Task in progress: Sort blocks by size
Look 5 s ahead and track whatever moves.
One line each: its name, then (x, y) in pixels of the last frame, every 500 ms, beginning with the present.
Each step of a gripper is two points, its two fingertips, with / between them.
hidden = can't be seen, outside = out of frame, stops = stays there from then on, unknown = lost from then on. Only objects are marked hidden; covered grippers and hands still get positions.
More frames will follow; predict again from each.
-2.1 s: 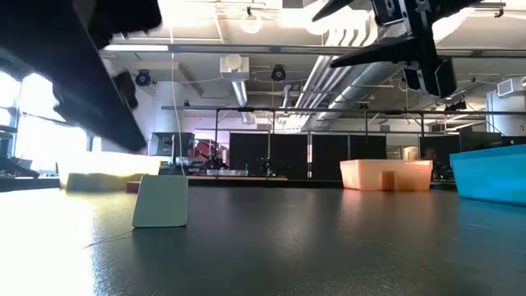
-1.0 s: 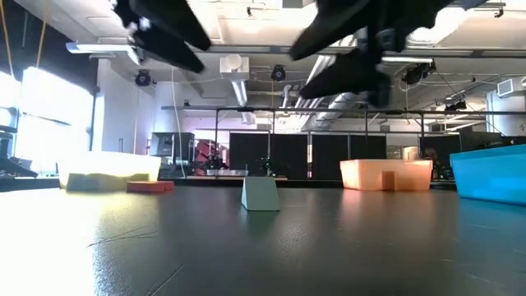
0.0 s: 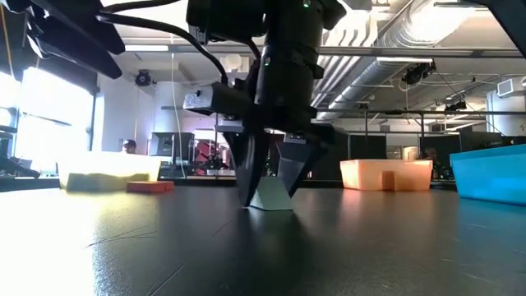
pale green wedge block: (270, 194) (333, 150) (360, 152) (388, 153) (397, 157) hidden hidden hidden hidden hidden hidden
flat red block: (146, 187) (146, 187) (146, 187) (146, 187) (146, 187) (146, 187) (146, 187) (148, 187) (157, 188) (164, 188) (164, 188)
left gripper: (124, 51)/(122, 77) (128, 54)/(124, 77) (156, 84)/(145, 100) (184, 115)/(167, 123) (206, 129)/(188, 135) (186, 148)/(168, 153) (161, 165)/(149, 169) (155, 180)/(142, 183) (205, 136)/(195, 137) (227, 109)/(221, 110) (189, 129)/(184, 132)
right gripper: (245, 206)/(288, 198) (321, 162)/(335, 150) (349, 160)/(364, 151) (378, 159)/(393, 152) (379, 155)/(394, 152) (348, 138)/(361, 140) (311, 116)/(320, 122) (306, 115)/(315, 122) (291, 96)/(296, 107) (283, 91)/(286, 103) (290, 115)/(296, 125)

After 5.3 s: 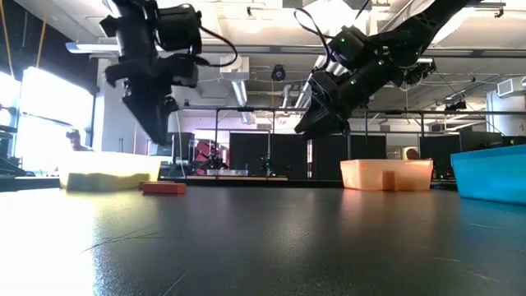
flat red block: (164, 188) (164, 188) (164, 188) (165, 189) (165, 189) (170, 168) (177, 137) hidden hidden hidden hidden
left gripper: (166, 141)/(161, 146) (178, 169)/(169, 173) (177, 180)/(168, 183) (178, 183)/(168, 189) (180, 185)/(168, 193) (184, 166)/(174, 173) (188, 136)/(182, 140) outside outside outside outside
right gripper: (295, 130)/(302, 138) (289, 102)/(294, 117) (269, 45)/(274, 63) (264, 28)/(271, 48) (262, 20)/(271, 42) (269, 26)/(280, 48) (281, 43)/(294, 63) outside outside outside outside

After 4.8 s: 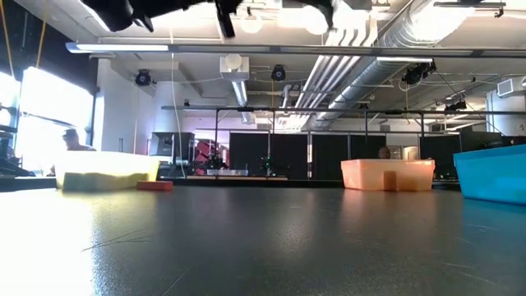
left gripper: outside (261, 0)/(272, 2) (229, 74)/(223, 91) (180, 149)/(171, 154) (171, 170)/(162, 174) (171, 177)/(162, 182) outside outside outside outside outside
right gripper: outside (514, 119)/(524, 113) (510, 141)/(514, 138) (404, 82)/(425, 96) (366, 86)/(391, 104) (347, 106)/(372, 124) outside outside outside outside outside

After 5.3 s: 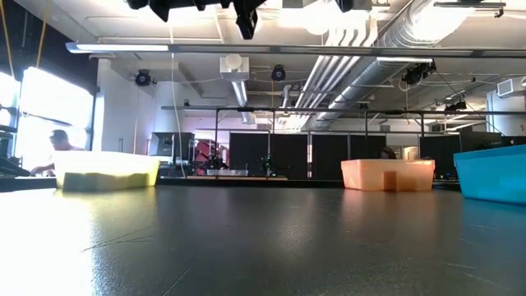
flat red block: hidden (286, 2) (391, 50) (521, 118) hidden hidden hidden hidden hidden hidden hidden
left gripper: outside (284, 0)/(282, 2) (255, 61)/(255, 83) (250, 69)/(249, 89) (238, 52)/(236, 77) (203, 15)/(207, 45) (189, 2)/(193, 35) (190, 10)/(191, 42) (189, 18)/(190, 48) (187, 24)/(190, 51) (185, 17)/(190, 39)
right gripper: outside outside (383, 41)/(394, 43) (503, 128)/(520, 123) (491, 140)/(518, 136) outside outside (428, 39)/(423, 51) (422, 53)/(419, 63) (412, 76)/(412, 83) (408, 86)/(409, 90)

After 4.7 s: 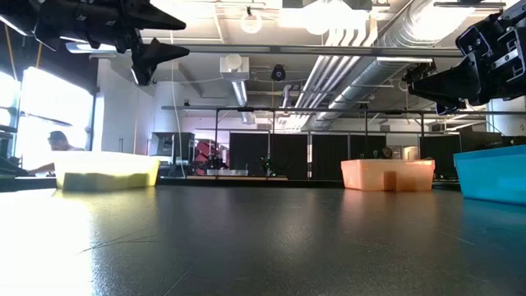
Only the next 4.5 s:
left gripper: (186, 26)/(190, 52) (185, 12)/(191, 30) (150, 33)/(156, 50) (144, 47)/(147, 58) (137, 60)/(138, 66) (128, 63)/(129, 66) (119, 58)/(119, 62) stops

